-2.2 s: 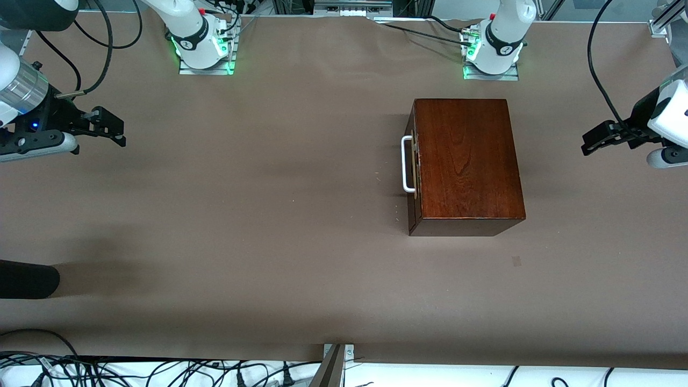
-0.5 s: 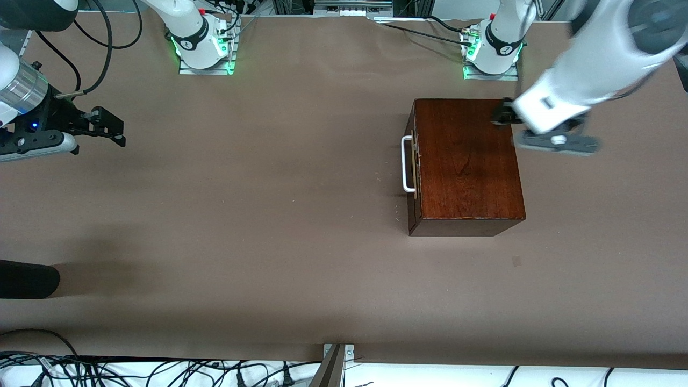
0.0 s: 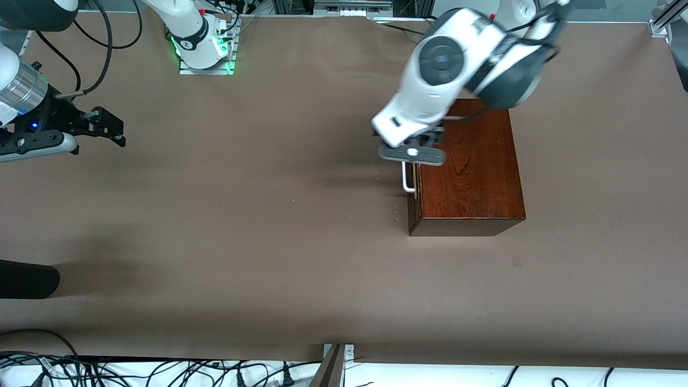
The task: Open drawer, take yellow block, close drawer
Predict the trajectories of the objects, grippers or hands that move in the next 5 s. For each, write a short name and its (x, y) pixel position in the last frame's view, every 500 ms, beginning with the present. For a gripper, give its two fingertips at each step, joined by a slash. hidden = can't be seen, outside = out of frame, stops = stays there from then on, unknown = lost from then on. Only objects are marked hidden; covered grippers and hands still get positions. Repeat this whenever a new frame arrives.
wooden drawer with white handle: (454, 166) (454, 166) (454, 166) (454, 166) (454, 166) (454, 166) (450, 166) (435, 166) (422, 166) stops
robot's left gripper: (385, 138)/(421, 143) (373, 155)/(405, 157) (378, 162)/(408, 164) (382, 166)/(412, 166) (382, 167)/(411, 167) (380, 166)/(408, 167) (378, 167)/(406, 167) (357, 165)/(386, 165) (347, 163)/(375, 162) (337, 164)/(367, 163) (377, 151)/(413, 150)

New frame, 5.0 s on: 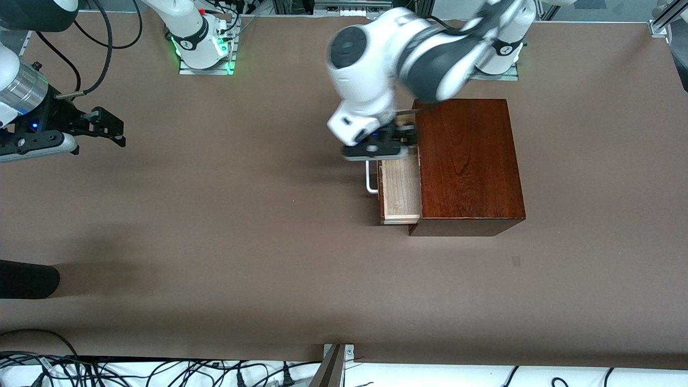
yellow block: hidden (394, 146) (394, 146) (394, 146) (394, 146) (394, 146) (394, 146) (394, 146) (395, 143) (382, 147) (326, 165)
robot's left gripper: (374, 151)/(410, 150) (493, 157)/(537, 157) (597, 153)/(641, 153) (599, 136)/(642, 135) (589, 126)/(632, 127) (589, 125)/(634, 126) (589, 125)/(633, 126) (588, 124)/(632, 125) (587, 123)/(631, 124) (586, 123)/(630, 124) (563, 122)/(608, 127)
robot's right gripper: (77, 148)/(121, 141) (90, 149)/(133, 141) (166, 148)/(201, 129) (286, 116)/(306, 85) (367, 119)/(372, 89) (396, 142)/(393, 116) (395, 151)/(391, 125) (394, 158)/(390, 135) (393, 155)/(391, 140) (392, 144)/(391, 127) (307, 195)/(317, 174)

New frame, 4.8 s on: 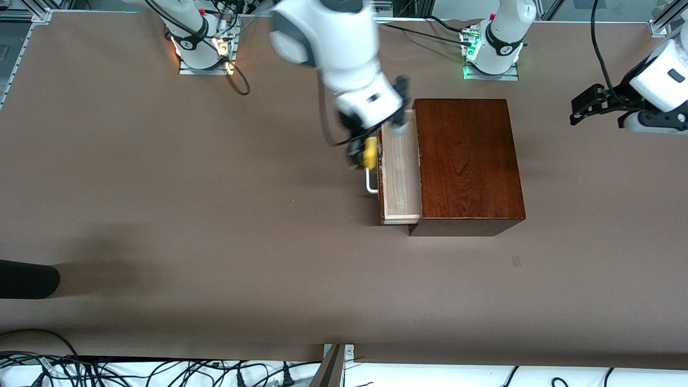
wooden drawer with white handle: (417, 166) (417, 166) (417, 166) (417, 166) (424, 166) (434, 166) (444, 166) (453, 166) stops
yellow block: (368, 154) (279, 178) (191, 202) (179, 198) (187, 192) (195, 187) stops
robot's left gripper: (573, 120)/(618, 123) (513, 111)/(554, 123) (384, 89)/(411, 115) (339, 126)/(350, 158) (367, 155)/(364, 185) (386, 154)/(381, 184) (406, 155)/(403, 185) (403, 152)/(402, 183) (419, 154)/(430, 188) (479, 177)/(503, 210) (522, 164)/(561, 187)
robot's right gripper: (360, 167)/(363, 148) (239, 218)/(255, 198) (163, 209)/(183, 198) (164, 195)/(183, 192) (180, 182)/(196, 183) (186, 185)/(202, 185) (178, 189)/(203, 189) (148, 185)/(182, 183) (115, 170)/(154, 164) (98, 149)/(139, 141) (91, 142)/(132, 135)

